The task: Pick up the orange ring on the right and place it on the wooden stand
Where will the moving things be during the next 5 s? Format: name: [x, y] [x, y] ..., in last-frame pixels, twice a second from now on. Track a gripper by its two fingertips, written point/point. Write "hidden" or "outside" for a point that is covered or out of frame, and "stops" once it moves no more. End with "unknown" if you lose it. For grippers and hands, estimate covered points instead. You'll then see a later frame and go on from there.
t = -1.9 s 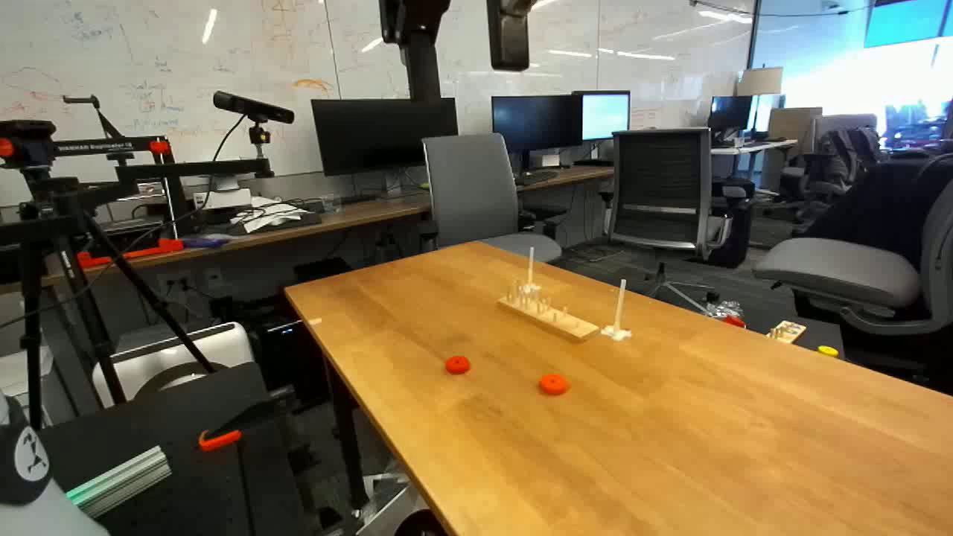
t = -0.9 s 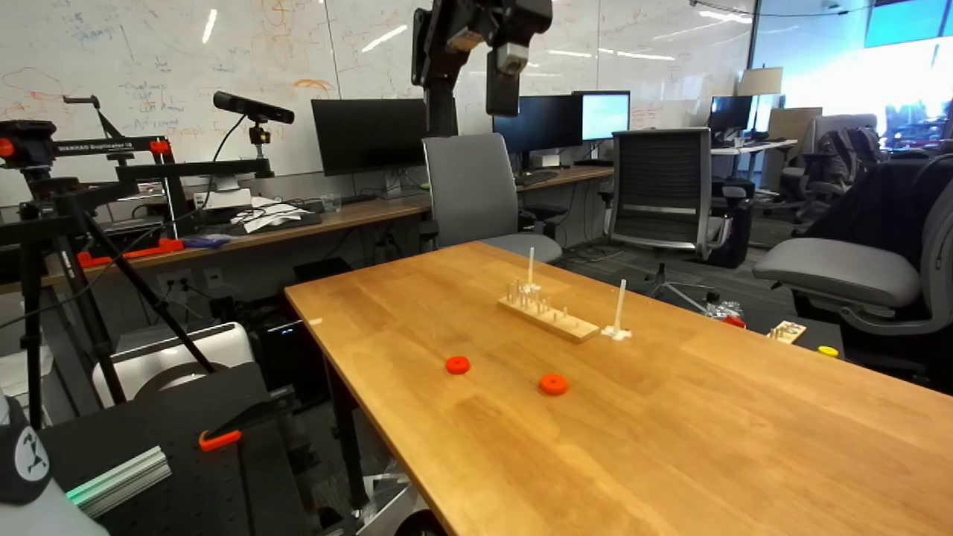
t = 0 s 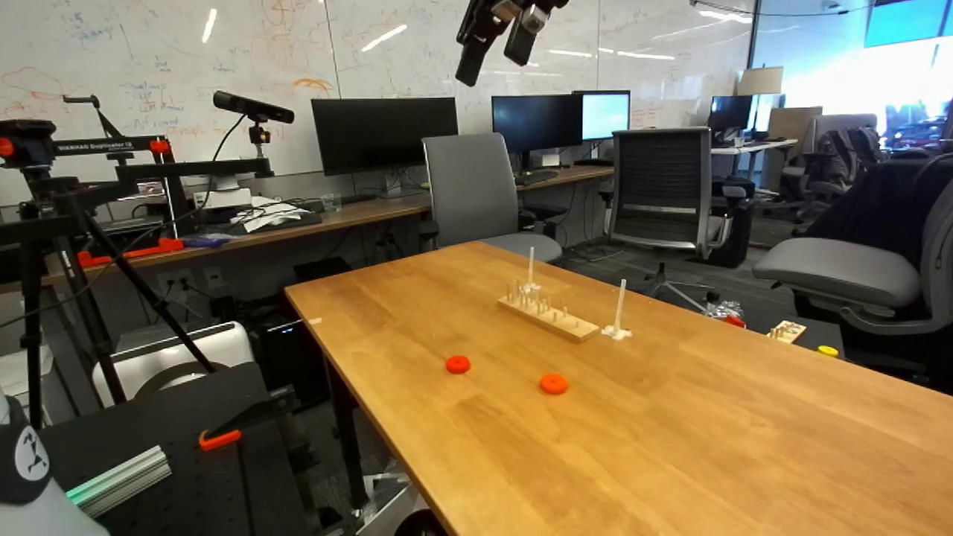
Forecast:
gripper: [517, 61]/[468, 83] [533, 5]/[495, 31] outside/[481, 10] outside/[491, 1] outside/[492, 2] outside outside outside outside outside outside

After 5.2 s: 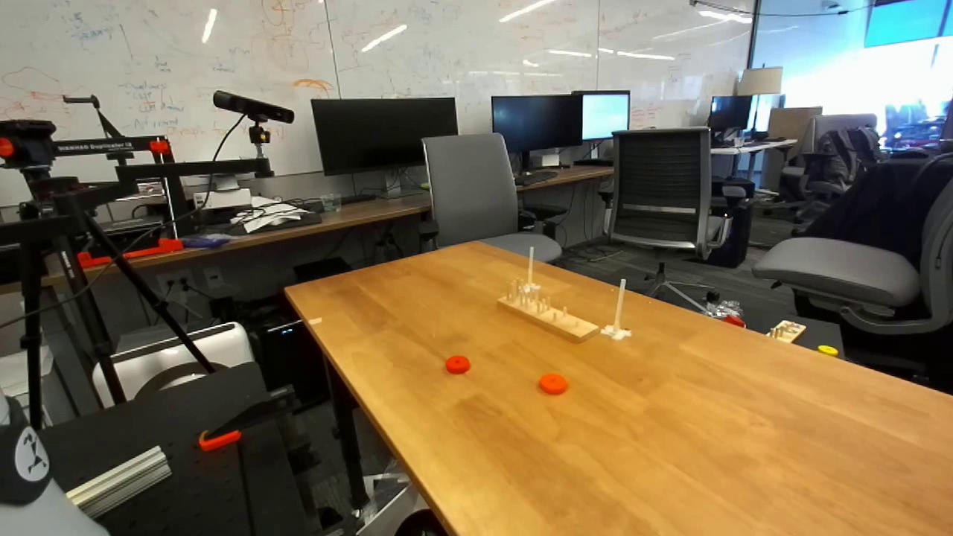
gripper: outside outside [770, 15]/[697, 20] [743, 102]/[685, 99] [781, 194]/[718, 189] [826, 256]/[751, 254] [922, 337]/[816, 335] [909, 326]/[803, 323] [826, 338]/[740, 330] [778, 373]/[701, 366] [758, 392]/[685, 391]

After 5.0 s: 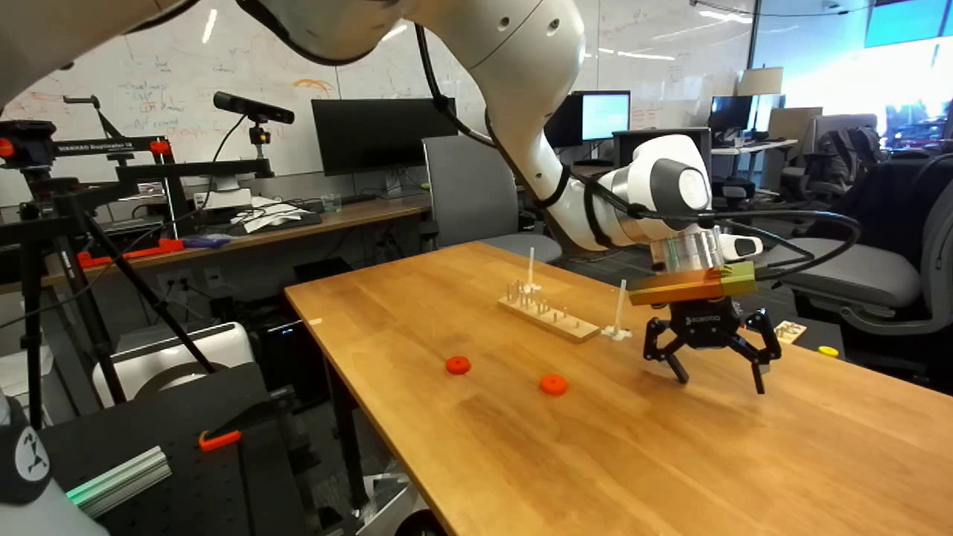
gripper: [758, 392]/[685, 391] [819, 384]/[730, 388] [796, 373]/[702, 372] [705, 362]/[630, 361] [668, 401]/[599, 402] [688, 390]/[618, 392] [751, 410]/[669, 415] [733, 445]/[658, 473] [711, 423]/[633, 458] [679, 386]/[598, 425] [658, 393]/[580, 431]

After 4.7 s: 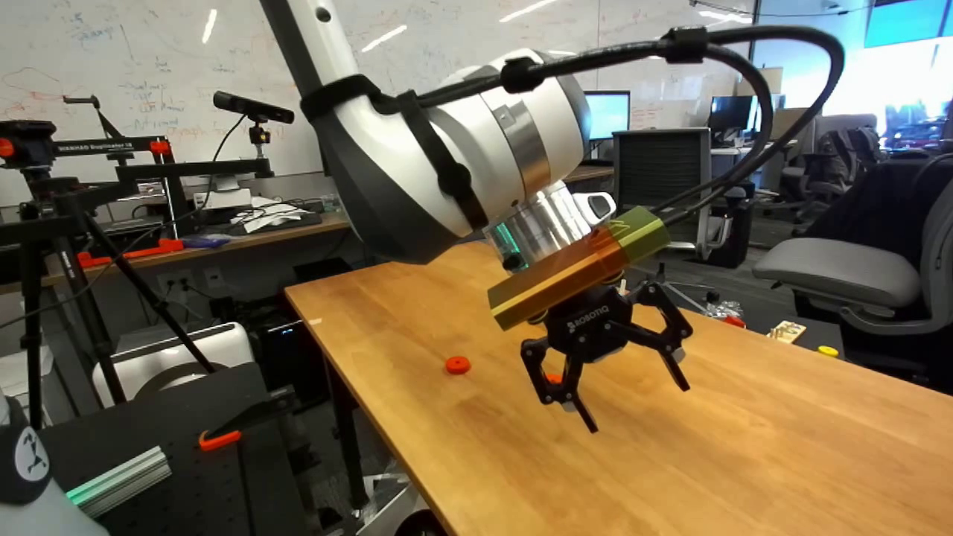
gripper: [677, 387]/[596, 426] [621, 390]/[549, 424] [542, 409]/[472, 430] [568, 353]/[505, 372] [566, 354]/[505, 373] [561, 358]/[501, 374] [568, 359]/[509, 371] [578, 362]/[520, 373] [585, 373]/[527, 381] [576, 383]/[536, 388] [570, 384]/[544, 387]

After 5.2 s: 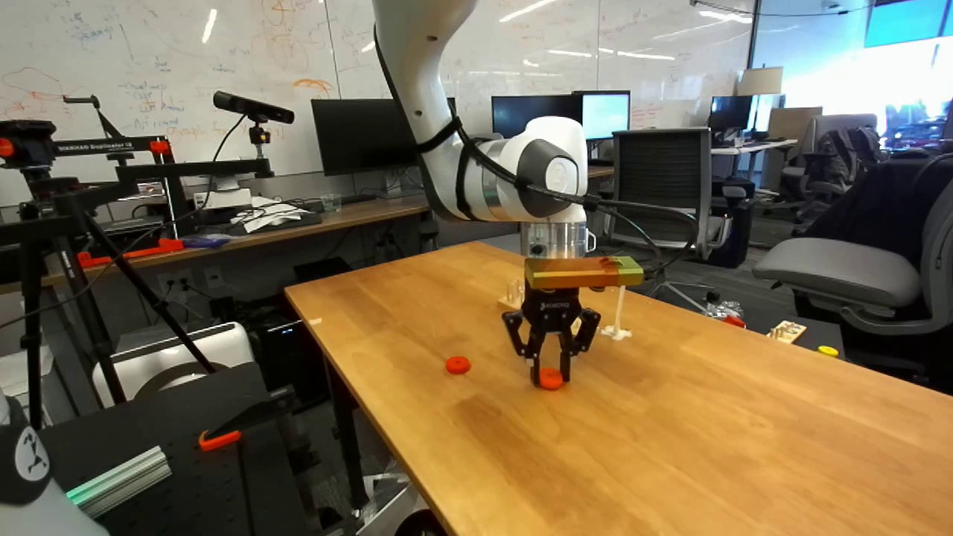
orange ring: [551, 380] [544, 327] [535, 295] [534, 266] [551, 258] [560, 268] [560, 292] [551, 307] [554, 305] stops
gripper: [563, 380]/[537, 382] [556, 329]/[531, 332] [547, 296]/[523, 298] [548, 266]/[524, 269] [564, 259]/[540, 261] [574, 270]/[550, 271] [572, 296]/[550, 295] [563, 309]/[541, 308] [566, 306]/[545, 306] [569, 312]/[547, 311] [571, 313]/[549, 312]

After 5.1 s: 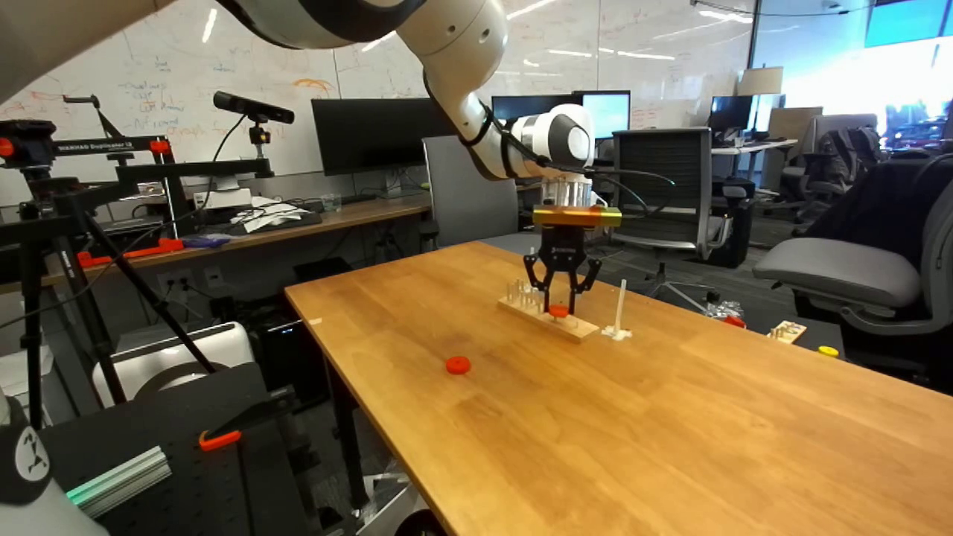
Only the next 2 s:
gripper: [571, 313]/[549, 312] [566, 315]/[544, 314] [569, 319]/[537, 317] [590, 280]/[540, 280] [587, 231]/[534, 238]

